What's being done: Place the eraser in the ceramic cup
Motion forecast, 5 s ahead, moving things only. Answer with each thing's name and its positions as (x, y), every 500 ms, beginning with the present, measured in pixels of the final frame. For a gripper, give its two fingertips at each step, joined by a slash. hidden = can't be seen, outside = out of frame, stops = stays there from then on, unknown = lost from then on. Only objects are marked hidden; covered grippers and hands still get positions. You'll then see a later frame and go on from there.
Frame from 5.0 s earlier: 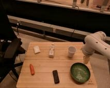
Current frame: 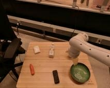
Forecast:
robot's right gripper: (75, 64)/(67, 53) (72, 65)/(64, 54) (72, 65)/(63, 55) (70, 66)/(61, 56) (70, 67)/(60, 58) (69, 67)/(59, 59) (68, 68)/(58, 60) (68, 69)/(57, 61) (67, 70)/(57, 63) (67, 71)/(56, 64) (67, 71)/(56, 65)

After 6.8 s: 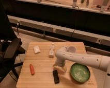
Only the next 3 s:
black rectangular eraser: (56, 77) (56, 76) (56, 76) (56, 75) (56, 75) (56, 74) (56, 74)
robot's right gripper: (65, 72)/(54, 67) (64, 74)/(53, 70) (63, 77)/(52, 74) (59, 76)/(55, 75) (58, 76)/(57, 75) (58, 76)/(57, 75) (57, 72)/(57, 72)

